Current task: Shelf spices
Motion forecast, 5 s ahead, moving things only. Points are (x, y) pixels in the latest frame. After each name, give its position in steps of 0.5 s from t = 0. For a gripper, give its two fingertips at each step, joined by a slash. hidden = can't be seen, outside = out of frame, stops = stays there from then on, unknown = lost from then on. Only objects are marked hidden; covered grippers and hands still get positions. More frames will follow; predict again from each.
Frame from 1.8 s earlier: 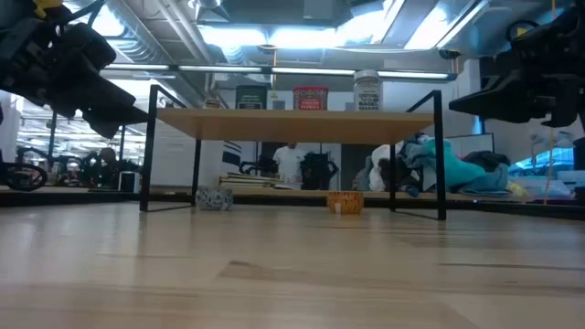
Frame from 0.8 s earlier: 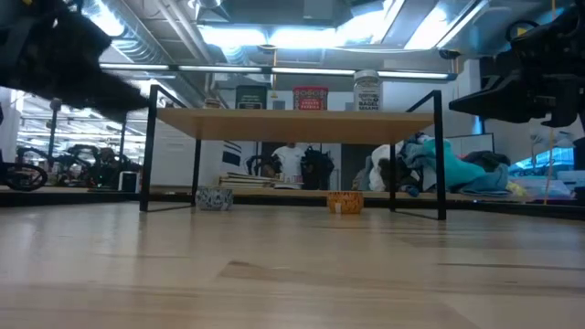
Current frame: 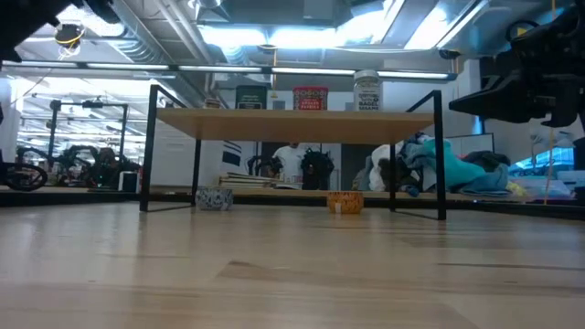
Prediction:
robot's left gripper: outside outside outside outside (231, 41)/(235, 38) (222, 61)/(231, 60) (215, 75)/(222, 73) (222, 98)/(227, 98) (221, 98)/(225, 99) (211, 101)/(211, 102) (215, 101)/(218, 102)

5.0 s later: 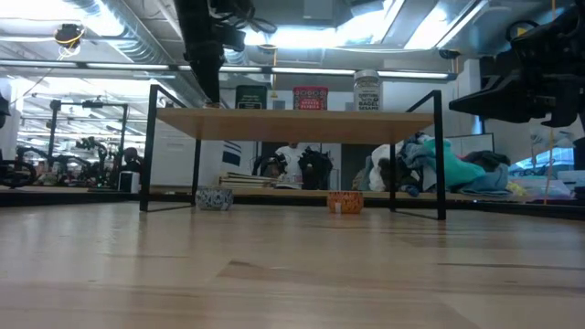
small glass saffron jar with cork lid: (212, 111) (212, 111) (212, 111) (212, 111) (212, 111) hidden hidden (220, 72) (233, 18) (240, 1) (249, 46)
robot's left gripper: (215, 101)/(218, 102) (215, 102)/(218, 103) (214, 102)/(218, 103) (215, 103)/(219, 102) (215, 106)/(217, 105) (215, 122)/(218, 122) (216, 121)/(217, 121) (222, 84)/(222, 80) (237, 27)/(235, 13) outside (258, 67)/(249, 47)
robot's right gripper: (450, 110)/(448, 109) (450, 110)/(448, 109) (449, 70)/(447, 71) outside outside outside outside outside outside outside outside

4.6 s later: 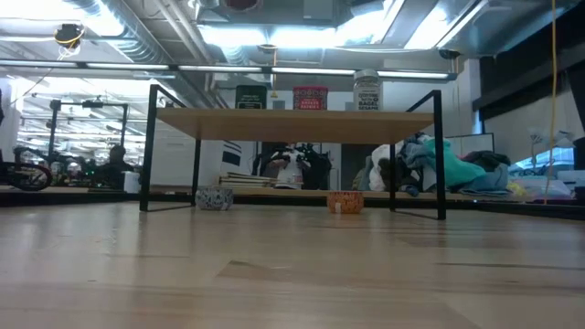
small glass saffron jar with cork lid: (241, 0) (251, 58) (260, 115) (250, 183) (243, 196) (236, 196) stops
robot's left gripper: (248, 1)/outside (261, 81)/(252, 63) (273, 136)/(265, 127) (257, 201)/(248, 205) (244, 218)/(235, 225) (231, 211)/(219, 229) (287, 155)/(295, 153) outside outside outside outside
robot's right gripper: outside outside outside outside outside outside outside outside (355, 34)/(367, 48) (359, 58)/(372, 70) (355, 67)/(367, 80)

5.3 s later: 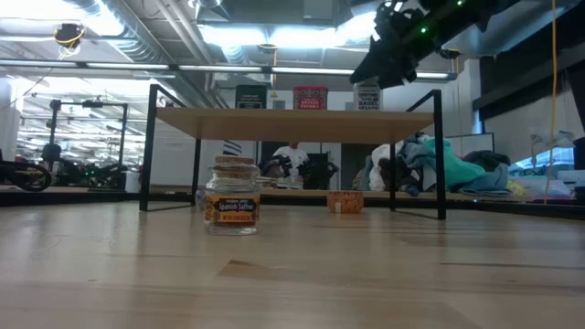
bagel seasoning jar with white lid: (367, 97) (366, 96) (366, 95) hidden hidden (409, 2) (400, 4) (390, 7) (382, 10) (374, 14) (367, 17)
robot's right gripper: (350, 81)/(363, 91) (352, 87)/(358, 92) (352, 74)/(357, 81) outside outside outside outside/(395, 9) outside/(386, 2) outside outside outside

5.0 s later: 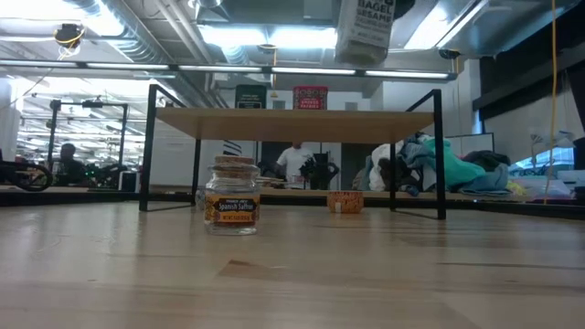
bagel seasoning jar with white lid: (367, 17) (363, 27) hidden hidden hidden (405, 52) (407, 114) (387, 143) (362, 163) (324, 164) (324, 164)
robot's right gripper: outside outside outside outside outside (384, 31)/(381, 53) (374, 98)/(366, 110) (347, 109)/(342, 120) (331, 106)/(327, 118) (312, 68)/(310, 87) outside/(294, 1)

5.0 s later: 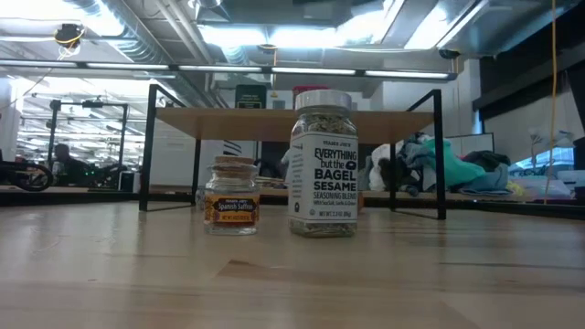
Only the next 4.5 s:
dark green spice tin: (250, 104) (250, 104) (250, 104) (250, 104) (250, 104) (250, 104) (250, 104) (251, 103) (250, 99) (247, 71)
robot's left gripper: outside outside (234, 6)/(251, 22) (249, 14)/(257, 22) (247, 52)/(249, 54) (242, 77)/(241, 76) (251, 95)/(249, 89) (258, 93)/(257, 89) (259, 89)/(259, 87) (259, 66)/(257, 61)
robot's right gripper: outside/(294, 1) outside outside outside outside outside outside outside outside outside

